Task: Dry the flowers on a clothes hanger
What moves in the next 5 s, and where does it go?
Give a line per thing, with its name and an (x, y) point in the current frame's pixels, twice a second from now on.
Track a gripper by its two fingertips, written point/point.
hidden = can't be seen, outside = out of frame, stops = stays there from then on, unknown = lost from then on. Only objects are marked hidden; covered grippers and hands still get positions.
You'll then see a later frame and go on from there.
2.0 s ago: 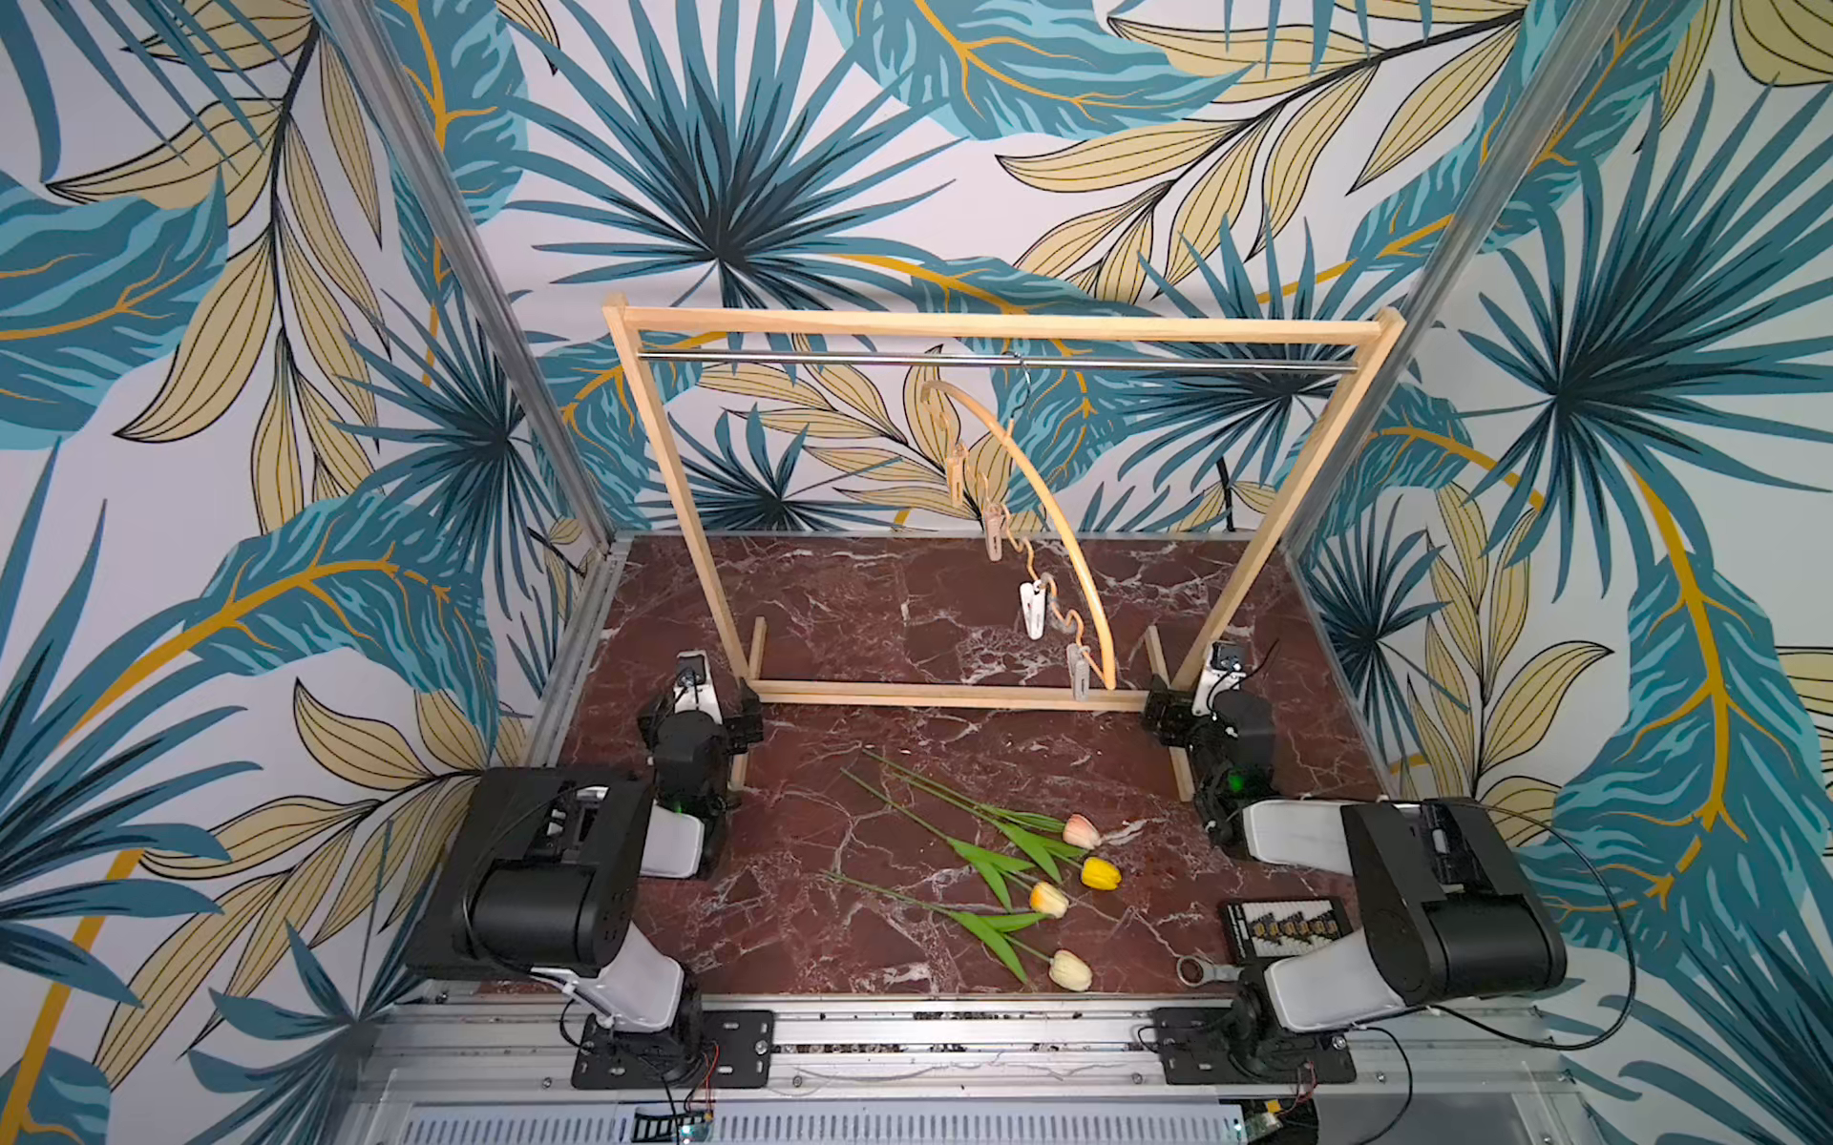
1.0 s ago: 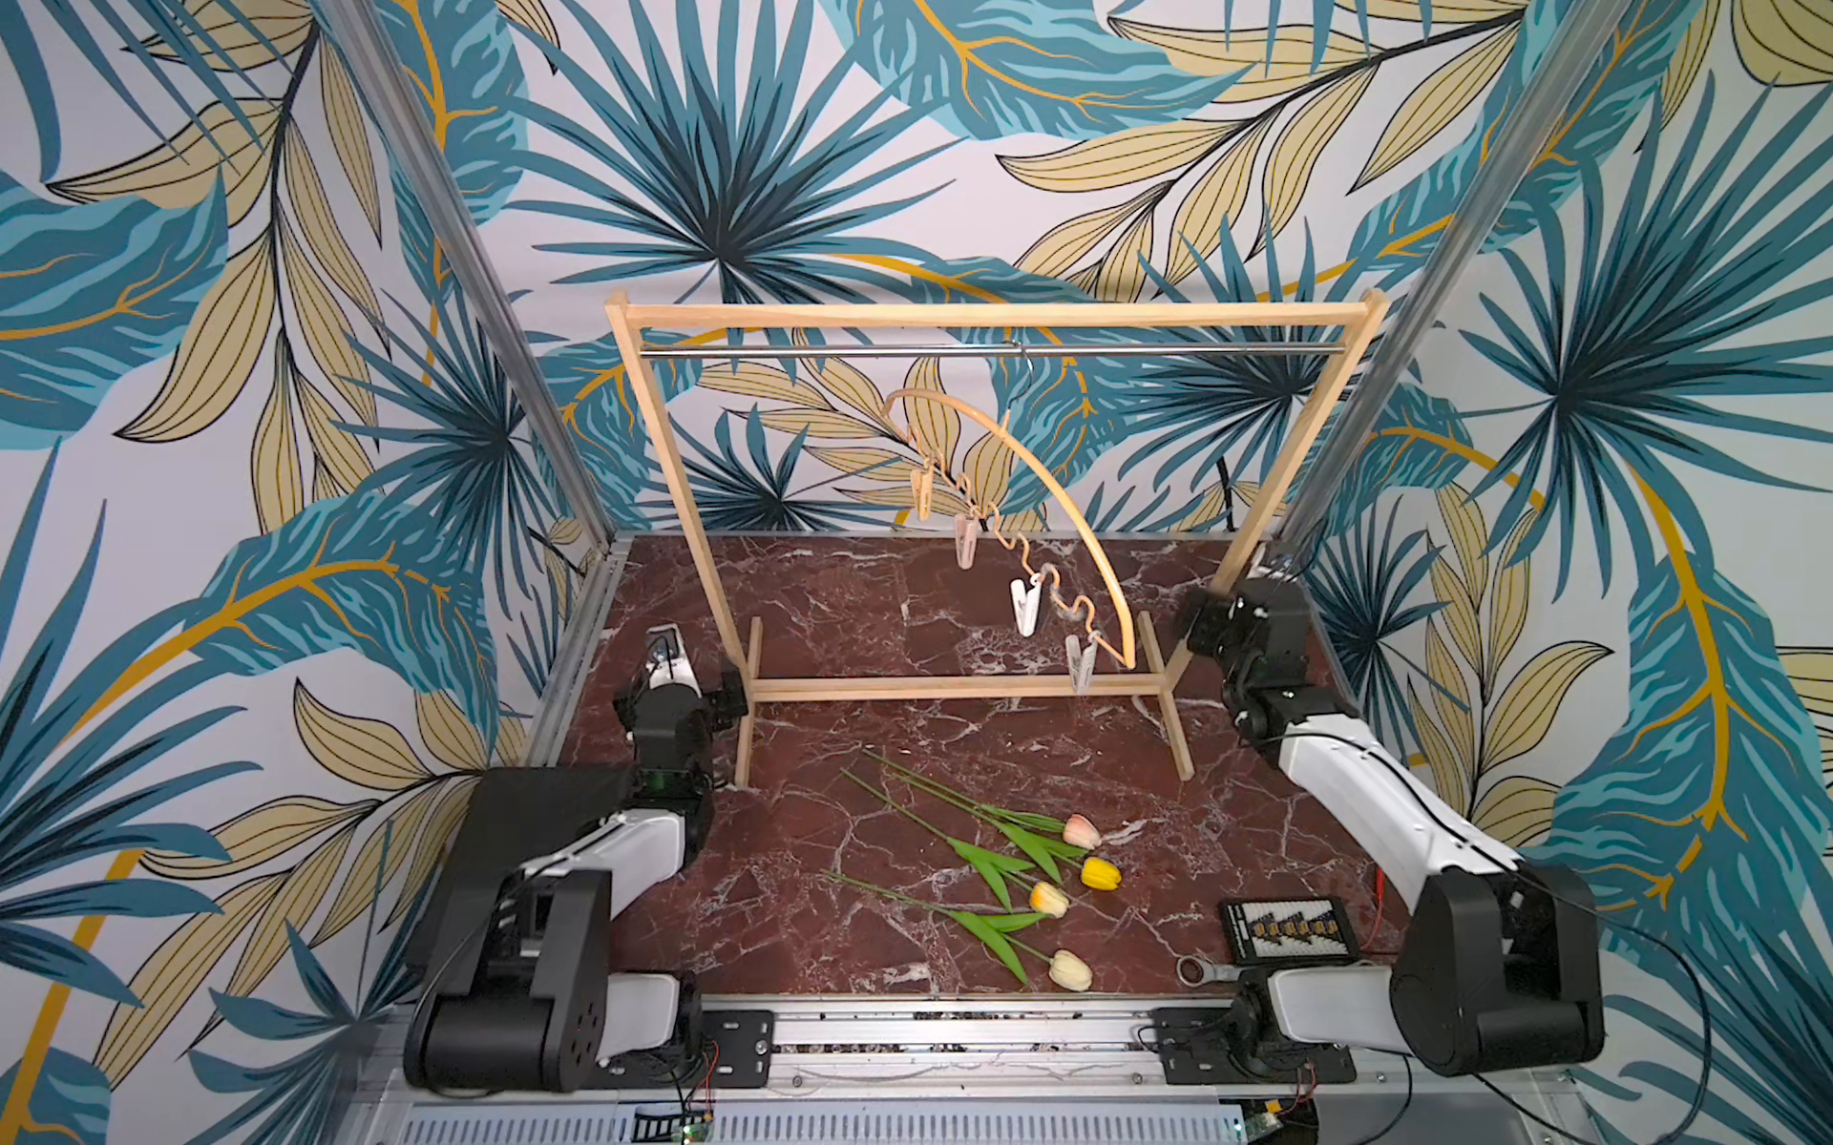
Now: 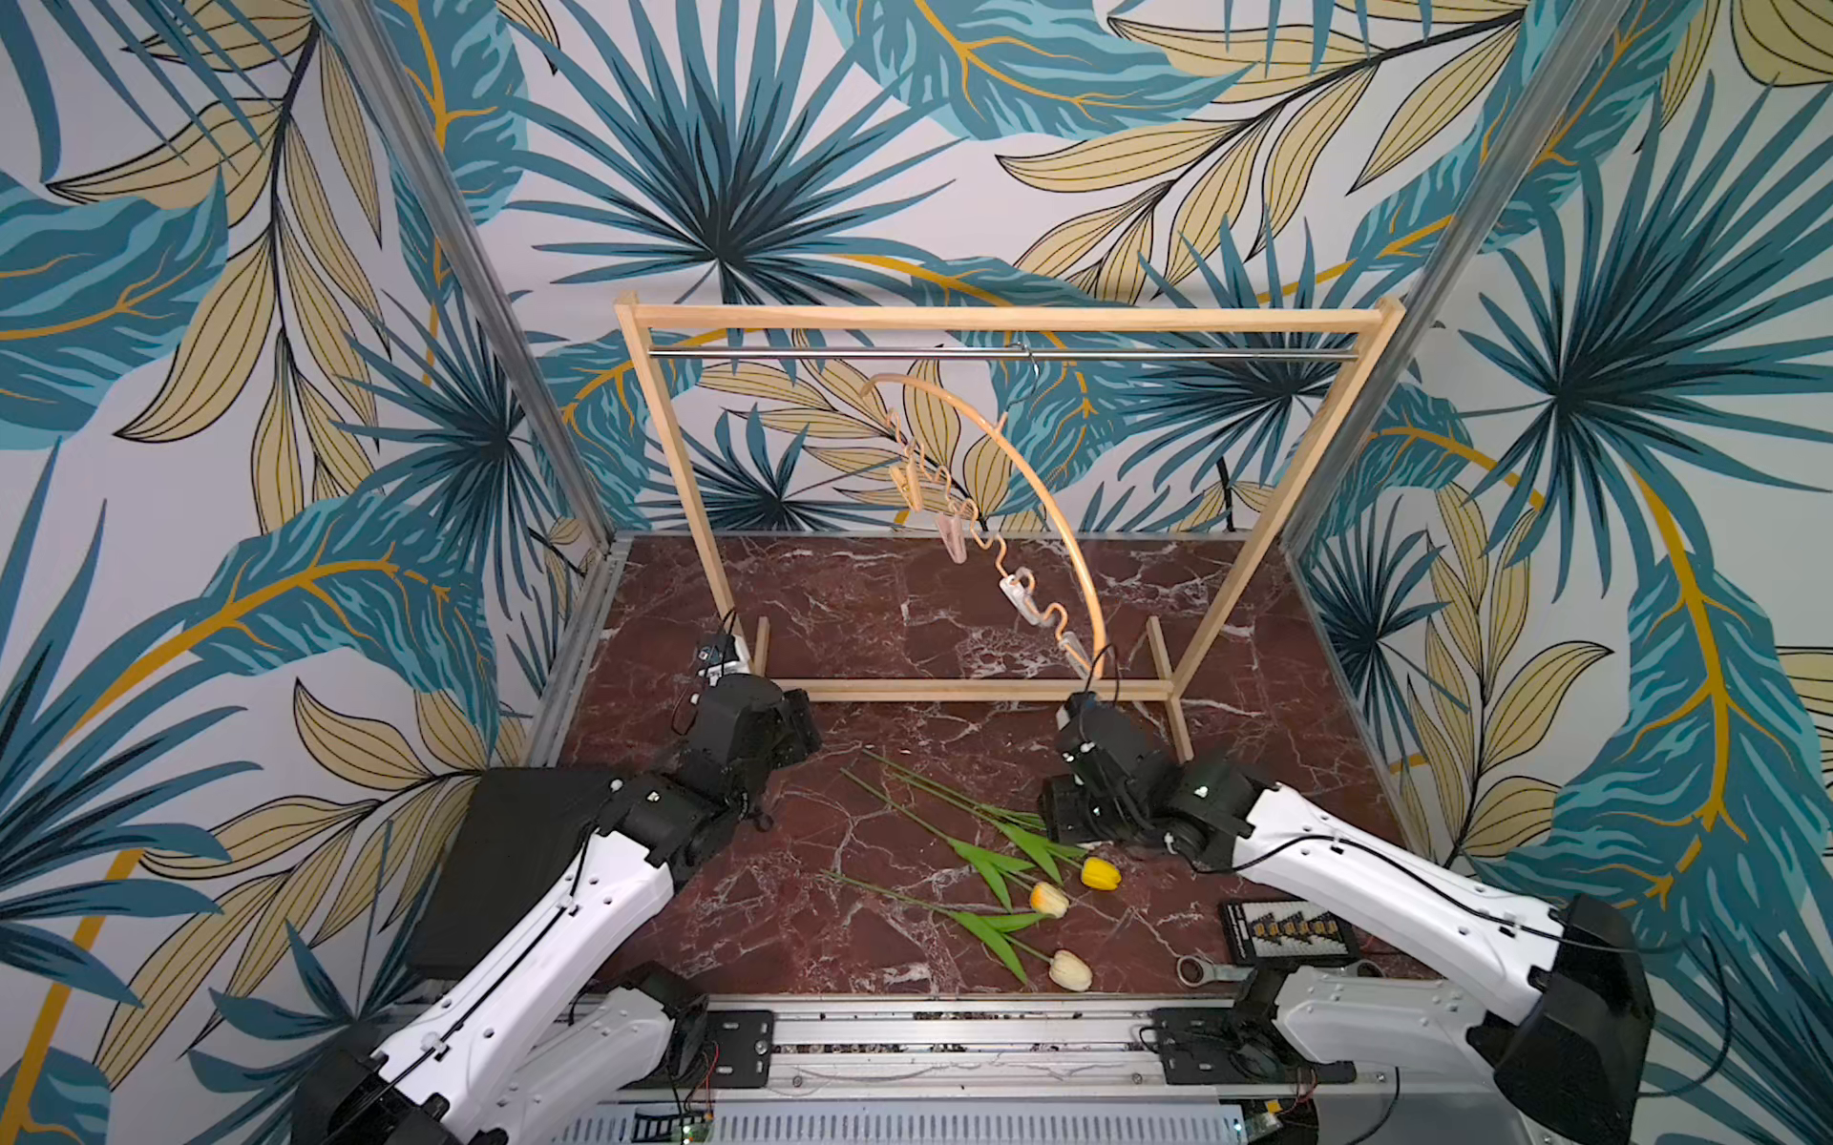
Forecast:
white tulip: (980, 927) (980, 927) (980, 927) (980, 927) (969, 933) (942, 898) (919, 866) (902, 838) stops
curved clothes hanger with pegs: (997, 518) (987, 515) (987, 517) (1022, 538) (1023, 512) (1038, 517) (1025, 527) (1001, 524) stops
robot's left gripper: (746, 715)/(804, 698) (733, 749)/(787, 726) (755, 749)/(805, 727) (747, 747)/(795, 727) (740, 765)/(786, 744) (776, 763)/(817, 743) (796, 733)/(835, 711) (789, 759)/(828, 727) (826, 748)/(844, 735) (839, 732)/(841, 731) (858, 729)/(859, 728)
robot's right gripper: (1041, 805)/(1079, 802) (933, 891)/(965, 867) (911, 917)/(938, 893) (932, 912)/(942, 900) (922, 905)/(922, 905) (878, 850)/(878, 850) (881, 826)/(881, 826) (870, 783)/(870, 783) (855, 781)/(855, 781) (854, 778)/(854, 778) (860, 802)/(884, 793)

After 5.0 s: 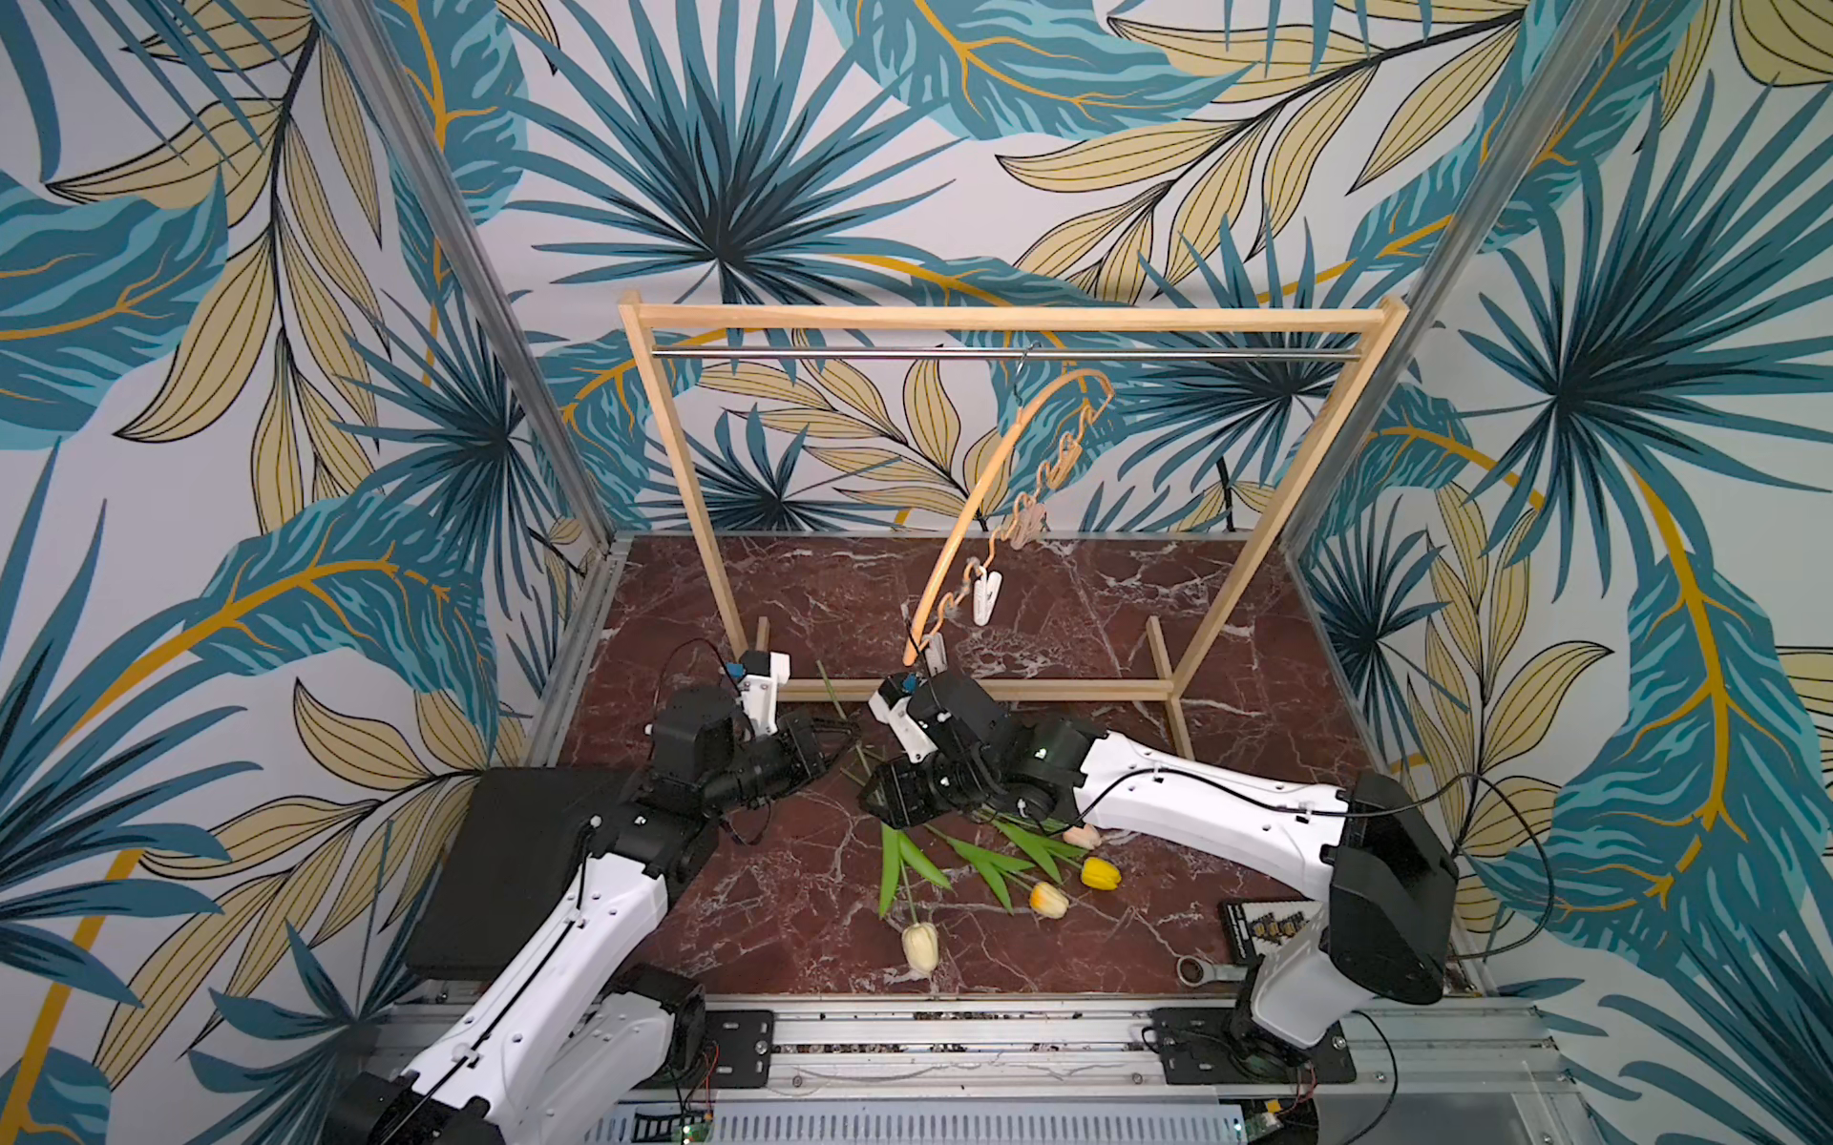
white tulip: (897, 842) (897, 842) (894, 842) (960, 840) (1043, 839) (1100, 824) (1119, 813) (1134, 722) (1107, 668) (1079, 614) (1055, 582)
curved clothes hanger with pegs: (1000, 512) (997, 517) (1006, 516) (1034, 524) (1067, 536) (1029, 514) (1027, 524) stops
robot's left gripper: (858, 729)/(859, 728) (863, 738)/(865, 737) (866, 731)/(867, 730) (844, 729)/(865, 718) (851, 637)/(875, 627) (903, 569)/(935, 564) (906, 571)/(938, 568) (912, 555)/(944, 553) (920, 556)/(953, 555) (920, 550)/(954, 550) (883, 532)/(922, 531)
robot's right gripper: (860, 802)/(884, 793) (872, 788)/(887, 784) (871, 787)/(875, 786) (896, 808)/(897, 807) (1033, 801)/(1034, 801) (1103, 766)/(1104, 766) (1132, 781)/(1133, 781) (1145, 653)/(1147, 653) (1098, 581)/(1100, 581) (1096, 556)/(1097, 556) (1064, 542)/(1065, 542)

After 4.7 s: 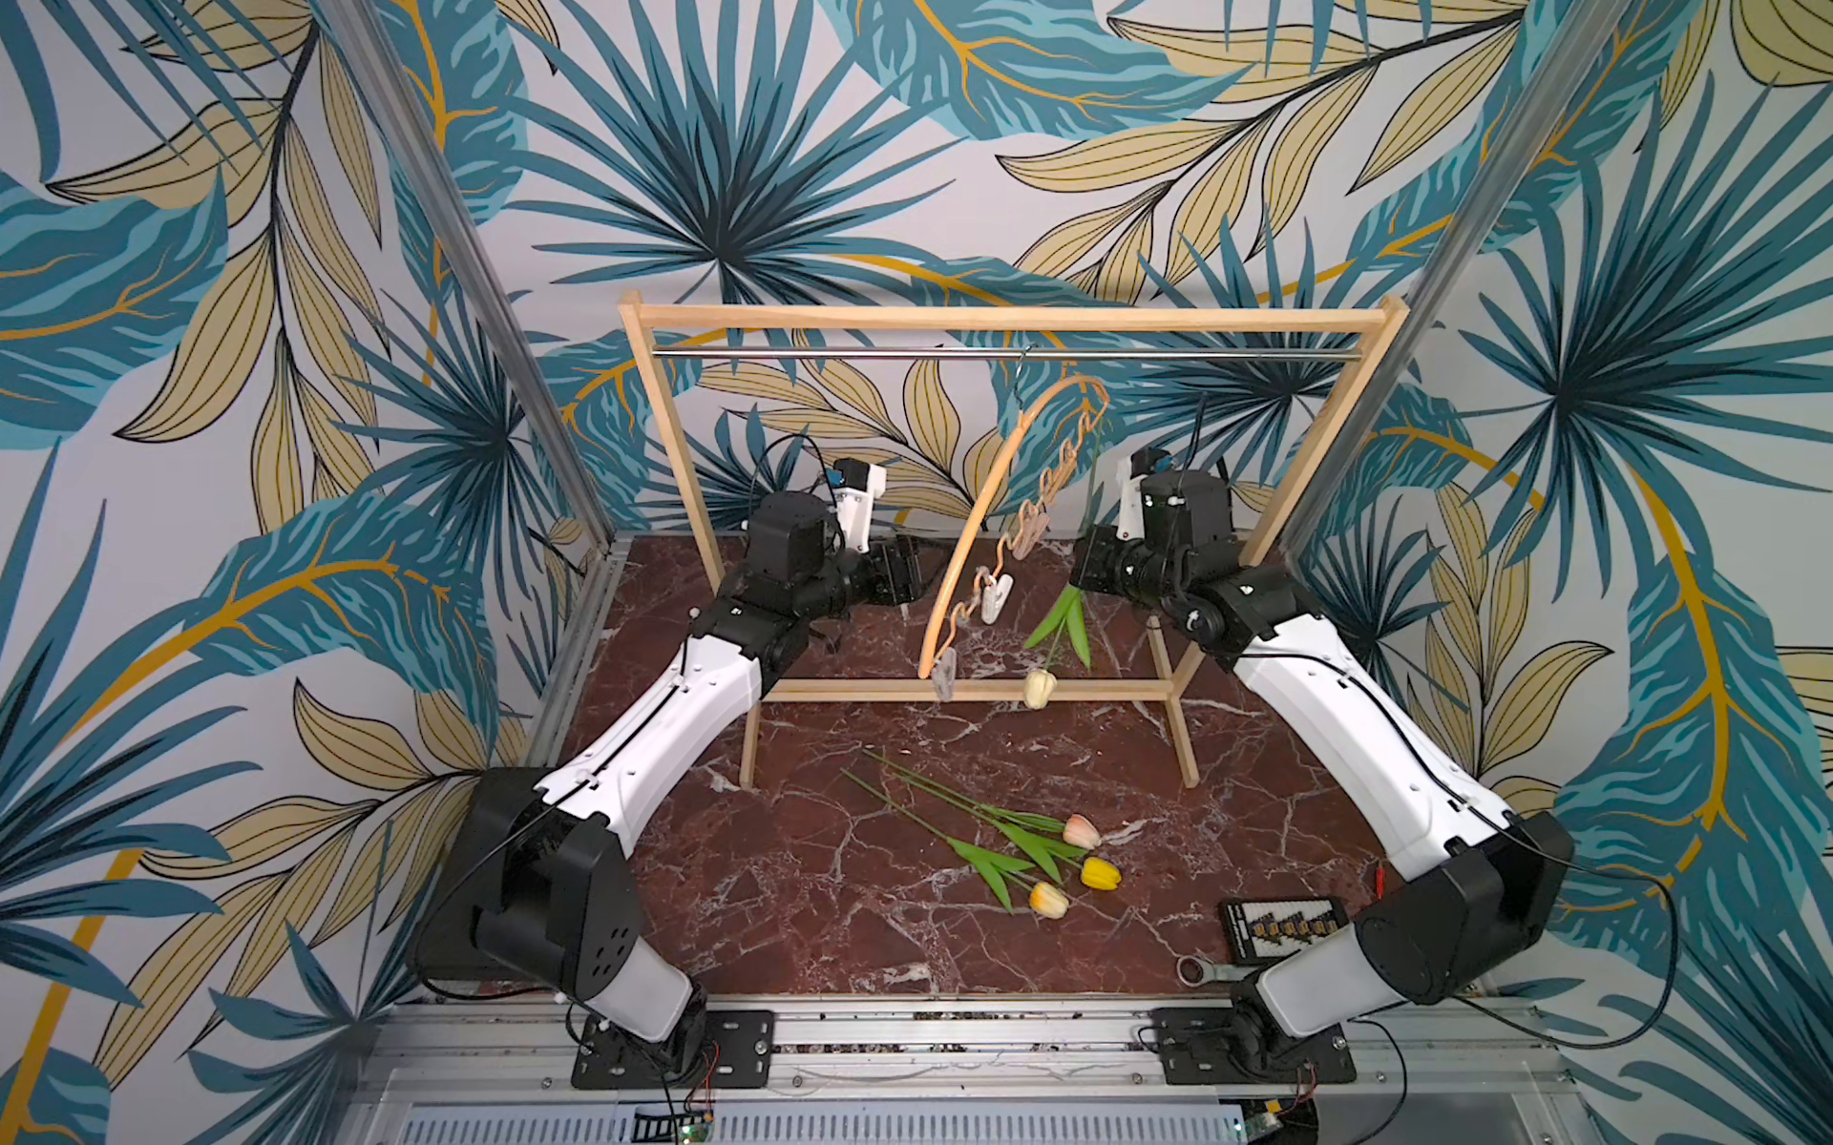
white tulip: (1068, 593) (1045, 575) (1022, 558) (1011, 564) (997, 572) (1000, 580) (1000, 588) (1000, 591) stops
curved clothes hanger with pegs: (1005, 518) (1022, 528) (1040, 538) (1029, 526) (1034, 521) (1037, 516) (1040, 522) (1053, 534) (1044, 528) stops
robot's left gripper: (918, 549)/(954, 550) (878, 507)/(918, 504) (901, 490)/(947, 496) (922, 477)/(962, 491) (932, 474)/(965, 488) (931, 467)/(956, 479) (938, 461)/(953, 468) (936, 456)/(955, 465) (932, 472)/(959, 484) (933, 481)/(960, 493) (946, 466)/(969, 479)
robot's right gripper: (1077, 546)/(1079, 546) (1065, 532)/(1066, 533) (1035, 499)/(1036, 499) (1007, 503)/(1008, 503) (989, 515)/(990, 515) (987, 521)/(988, 521) (986, 528)/(987, 528) (983, 530)/(984, 530) stops

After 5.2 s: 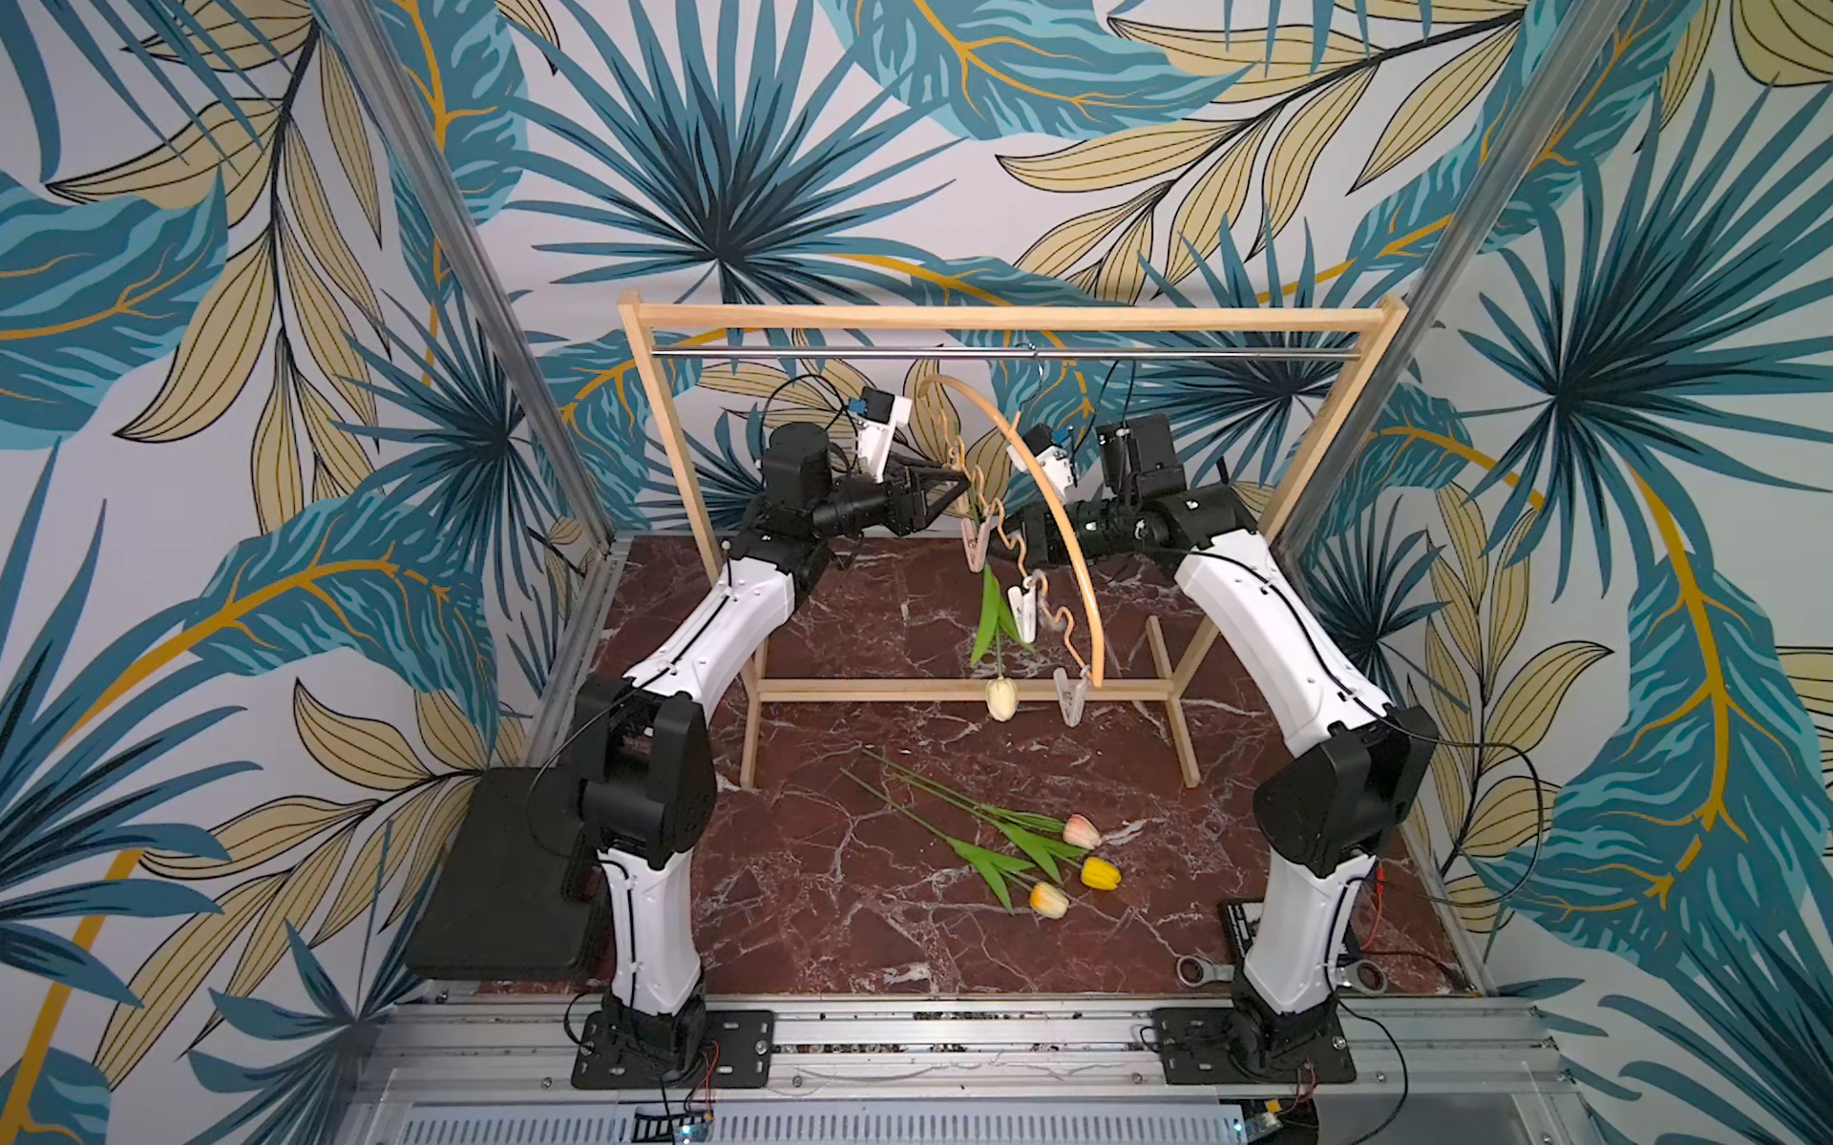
white tulip: (994, 604) (997, 610) (974, 607) (963, 594) (953, 585) (946, 579) (945, 581) (959, 530) (947, 563) (970, 556) (968, 550)
curved clothes hanger with pegs: (1028, 530) (1042, 530) (1034, 521) (1034, 525) (1037, 526) (1038, 526) (1028, 524) (1068, 541) (1033, 531) (1037, 532) (1017, 546)
robot's left gripper: (949, 468)/(968, 478) (955, 470)/(966, 476) (958, 459)/(970, 464) (960, 469)/(972, 473) (960, 464)/(969, 467) (955, 465)/(963, 467) (944, 467)/(967, 473) (907, 478)/(943, 483) (864, 530)/(918, 524) (815, 665)/(879, 647) (812, 747)/(881, 728)
robot's right gripper: (978, 546)/(978, 546) (980, 554)/(981, 554) (979, 553)/(980, 553) (966, 535)/(966, 536) (962, 528)/(962, 528) (956, 521)/(957, 522) (955, 522)/(956, 522) (971, 538)/(984, 547) (1054, 654)/(1080, 667) (1090, 710)/(1117, 723) (1061, 748)/(1086, 756)

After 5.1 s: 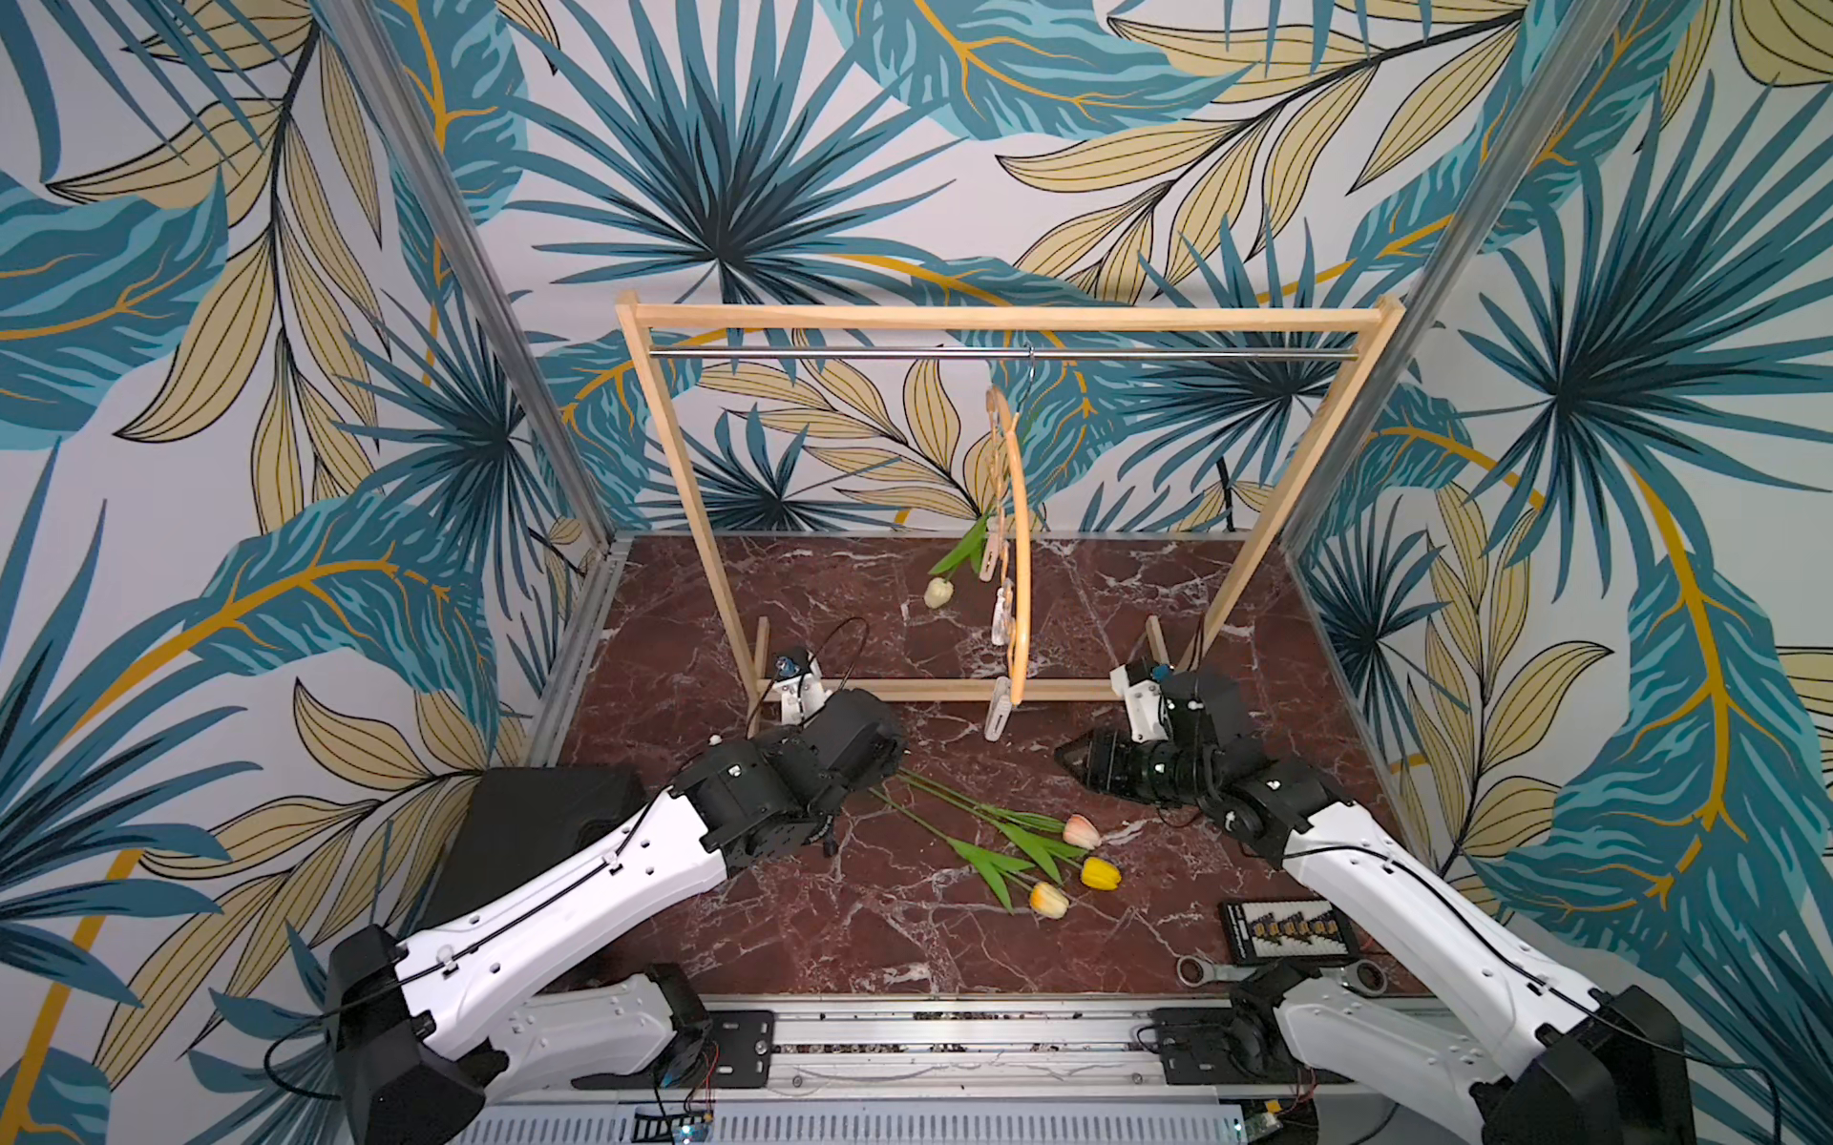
white tulip: (965, 550) (968, 554) (968, 558) (993, 562) (1017, 566) (1040, 570) (1057, 573) (1074, 575) (1063, 571) (1052, 567) (1047, 565)
orange-yellow tulip: (977, 856) (977, 856) (977, 856) (974, 858) (970, 860) (964, 860) (943, 854) (922, 847) stops
curved clothes hanger with pegs: (1011, 550) (1005, 540) (997, 532) (996, 531) stops
robot's left gripper: (805, 747)/(874, 727) (795, 745)/(853, 721) (801, 757)/(849, 729) (799, 765)/(843, 737) (798, 773)/(841, 745) (796, 778)/(838, 751) (819, 770)/(854, 747) (834, 779)/(859, 761) (847, 760)/(849, 758) (867, 752)/(869, 751) (885, 748)/(887, 747)
robot's right gripper: (1056, 755)/(1081, 762) (988, 813)/(1011, 811) (946, 817)/(966, 809) (928, 824)/(946, 815) (927, 833)/(937, 827) (928, 838)/(930, 837) (911, 829)/(912, 828) (879, 809)/(880, 809) (873, 801)/(873, 800) (871, 809)/(889, 800) (890, 798)/(903, 794)

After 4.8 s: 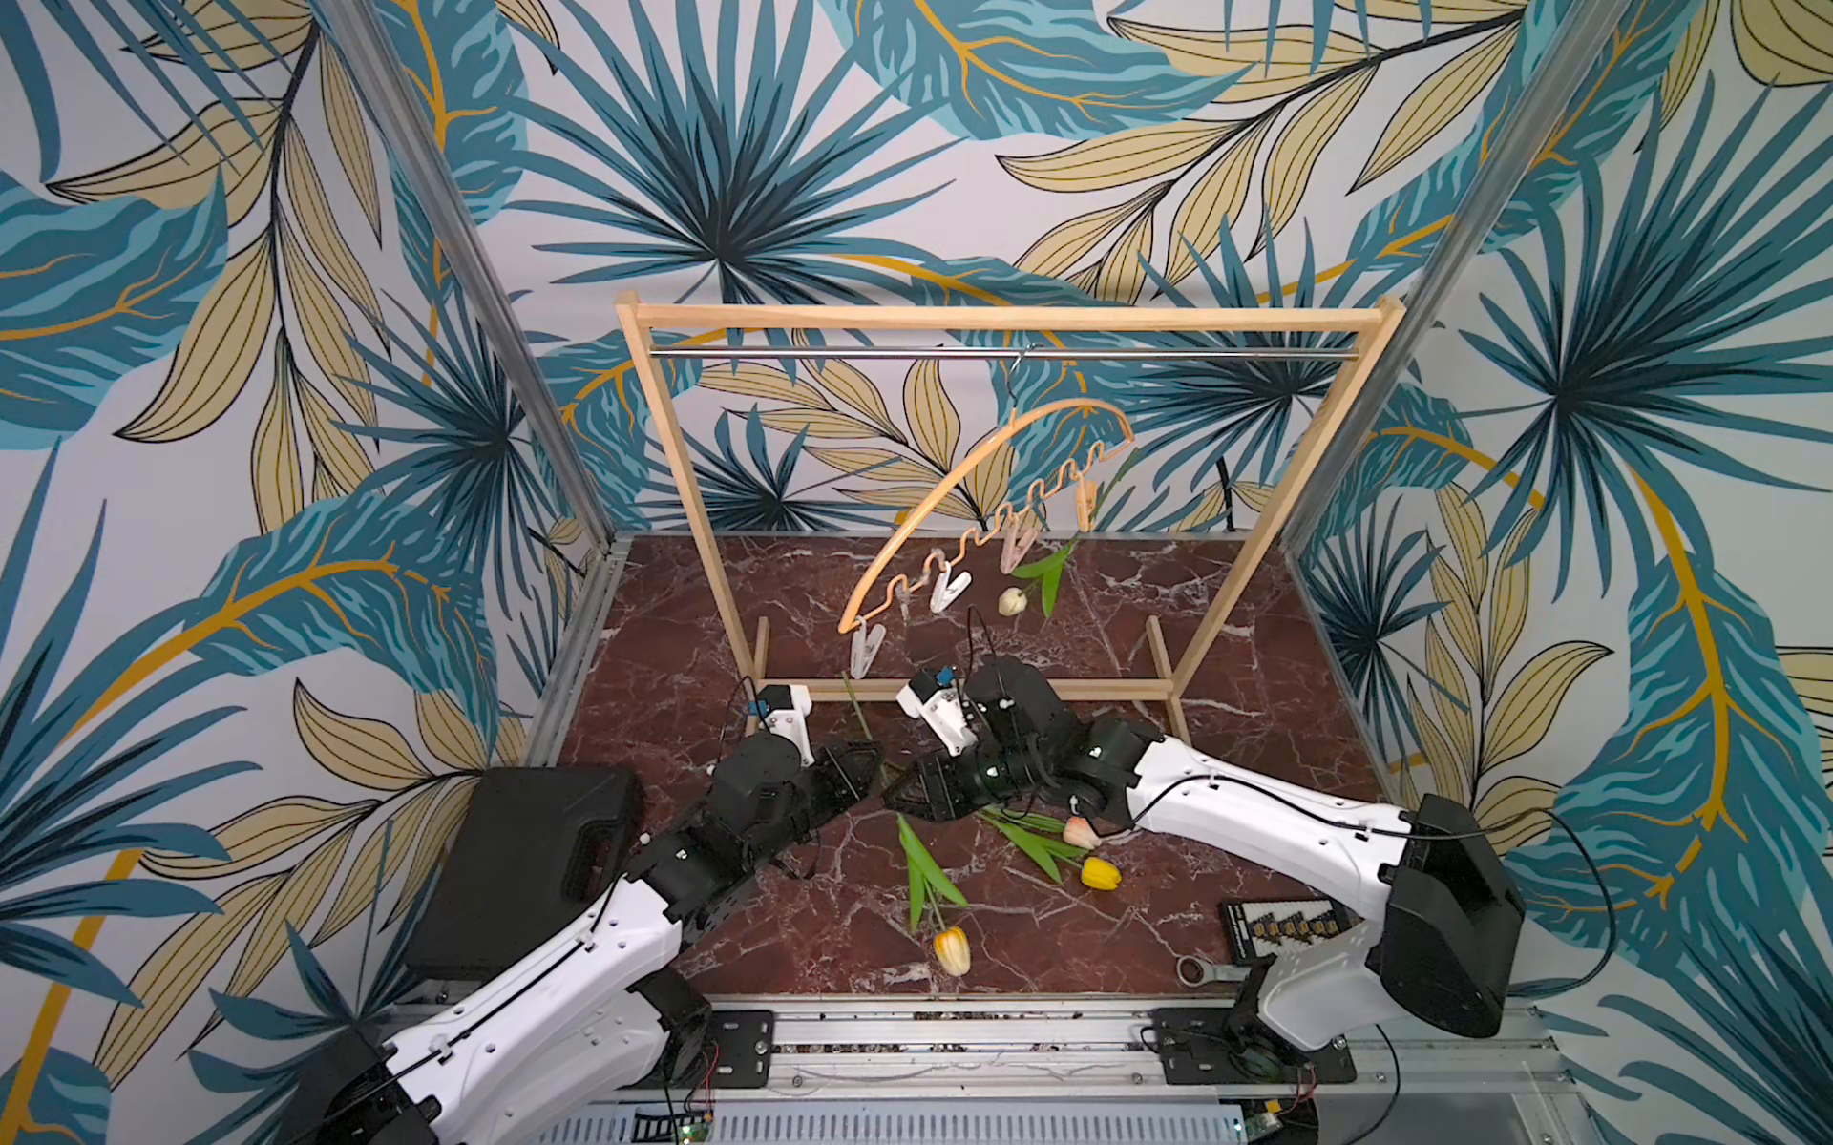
white tulip: (1048, 564) (1045, 566) (1039, 559) (1036, 564) (1026, 560) (1021, 556) (1018, 555) (1013, 558) (1007, 561) (996, 565) (976, 564)
orange-yellow tulip: (914, 847) (920, 850) (922, 847) (925, 847) (925, 843) (990, 840) (1055, 749) (1064, 683) (1053, 651) (1043, 628) (1036, 632)
robot's left gripper: (881, 750)/(884, 748) (887, 747)/(889, 746) (889, 743)/(891, 742) (892, 743)/(894, 742) (892, 741)/(894, 740) (847, 720)/(886, 702) (866, 638)/(909, 630) (927, 588)/(965, 592) (953, 565)/(984, 577) (968, 550)/(995, 568) (980, 538)/(1002, 555)
robot's right gripper: (883, 801)/(894, 797) (900, 796)/(910, 793) (897, 804)/(903, 801) (893, 800)/(901, 796) (898, 793)/(899, 793) (959, 805)/(960, 804) (1072, 696)/(1073, 696) (1052, 600)/(1054, 599) (1038, 580)/(1040, 579) (1026, 574)/(1028, 573) (1019, 576)/(1020, 576)

